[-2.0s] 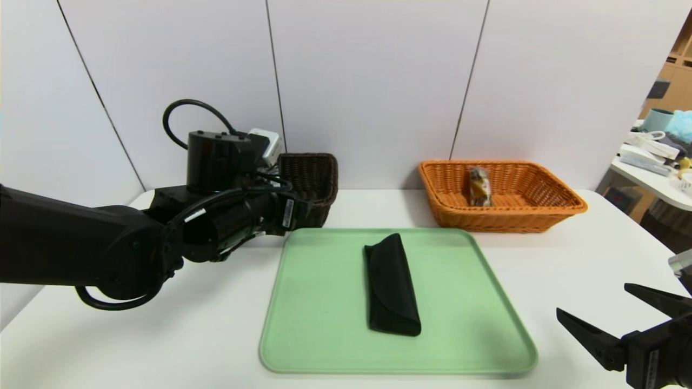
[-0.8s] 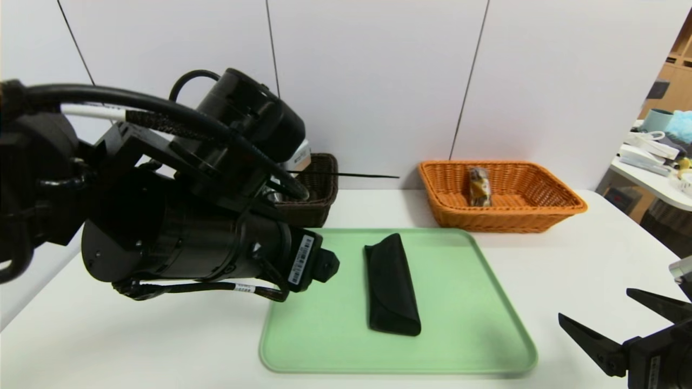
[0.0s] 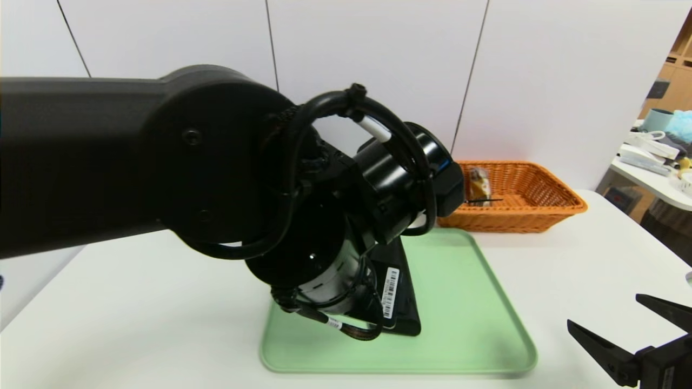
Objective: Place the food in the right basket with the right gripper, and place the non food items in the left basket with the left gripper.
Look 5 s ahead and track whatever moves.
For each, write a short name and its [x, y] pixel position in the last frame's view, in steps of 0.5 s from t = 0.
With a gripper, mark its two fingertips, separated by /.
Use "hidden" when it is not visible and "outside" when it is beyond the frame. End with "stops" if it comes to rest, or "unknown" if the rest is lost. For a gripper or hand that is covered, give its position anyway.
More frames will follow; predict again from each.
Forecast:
black glasses case: [391, 285] [391, 285] [391, 285] [391, 285] [391, 285] [391, 285] [390, 285] [391, 283] [387, 268] [356, 208] [327, 163]
robot's left gripper: [317, 286]/[393, 305] [336, 295]/[409, 310] [356, 292]/[424, 304] [364, 283]/[429, 295] [366, 284]/[426, 297] [360, 286]/[416, 298] [366, 288]/[408, 297] [376, 291]/[400, 296] [379, 281]/[397, 284] [358, 220]/[377, 222] [318, 181]/[337, 181]
robot's right gripper: [571, 319]/[639, 296] [576, 318]/[645, 294] [576, 318]/[645, 294] [577, 319]/[646, 295] [581, 319]/[651, 294] [581, 318]/[651, 292] [581, 319]/[651, 293] [583, 319]/[653, 293] [584, 319]/[653, 293] [581, 319]/[650, 293] [576, 318]/[645, 292]

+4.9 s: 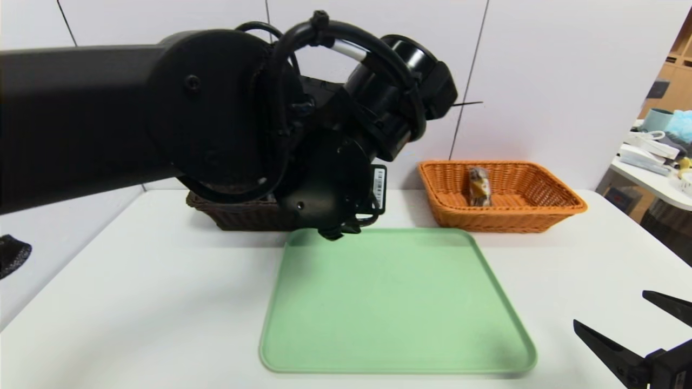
black glasses case: [333, 164] [310, 159] [286, 154] [286, 164] [289, 173] stops
robot's left gripper: [330, 189]/[349, 190] [295, 158]/[312, 158] [278, 158]/[292, 158] [277, 155]/[289, 154] [283, 169]/[294, 169] [285, 172]/[296, 172] [284, 173]/[295, 172] [282, 171]/[293, 171] [278, 170]/[295, 169] [269, 170]/[302, 168] [258, 174]/[301, 173]
robot's right gripper: [578, 319]/[646, 293] [573, 316]/[642, 289] [573, 318]/[641, 291] [576, 319]/[645, 292] [578, 321]/[647, 294] [574, 316]/[642, 289] [567, 314]/[635, 288] [561, 313]/[628, 286] [558, 312]/[624, 285] stops

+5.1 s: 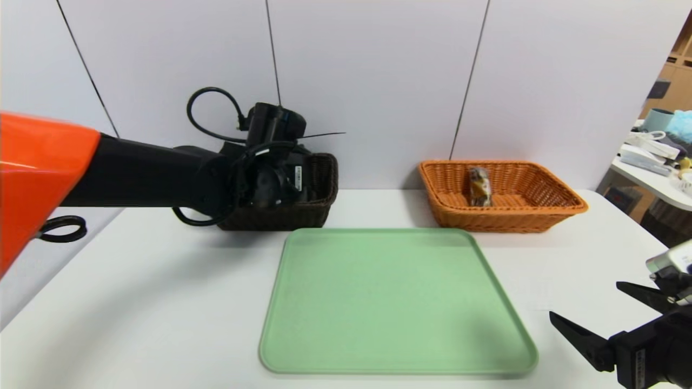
robot's left gripper: [255, 175]/[300, 174] [229, 190]/[281, 189] [195, 216]/[253, 215] [171, 242]/[235, 240] [144, 256]/[213, 253] [111, 267]/[185, 258] [80, 292]/[159, 280] [69, 307]/[149, 294] [107, 281]/[180, 276] [116, 282]/[189, 288] [120, 297]/[188, 314]
robot's right gripper: [554, 310]/[619, 284] [549, 303]/[615, 277] [552, 299]/[619, 275] [559, 297]/[630, 275] [571, 297]/[647, 278] [598, 295]/[681, 283] [632, 302]/outside [662, 316]/outside [681, 313]/outside [684, 310]/outside [670, 332]/outside

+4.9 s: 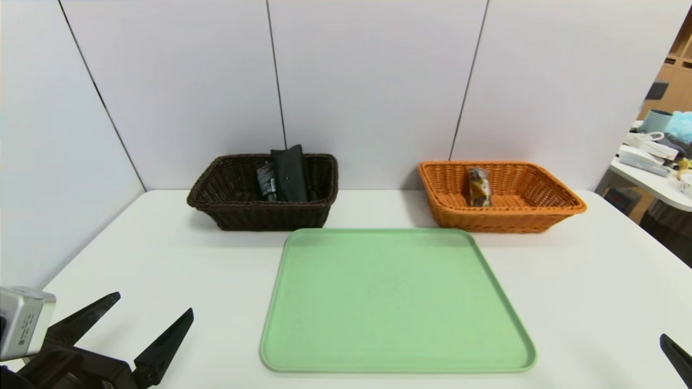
robot's left gripper: [122, 296]/[190, 311] [112, 295]/[179, 326] [63, 288]/[138, 304] outside/[71, 293] outside/[40, 326] outside/[26, 330] outside/[34, 347] outside/[41, 368] outside outside outside
robot's right gripper: [667, 332]/outside [682, 336]/outside outside outside outside outside outside outside outside outside outside

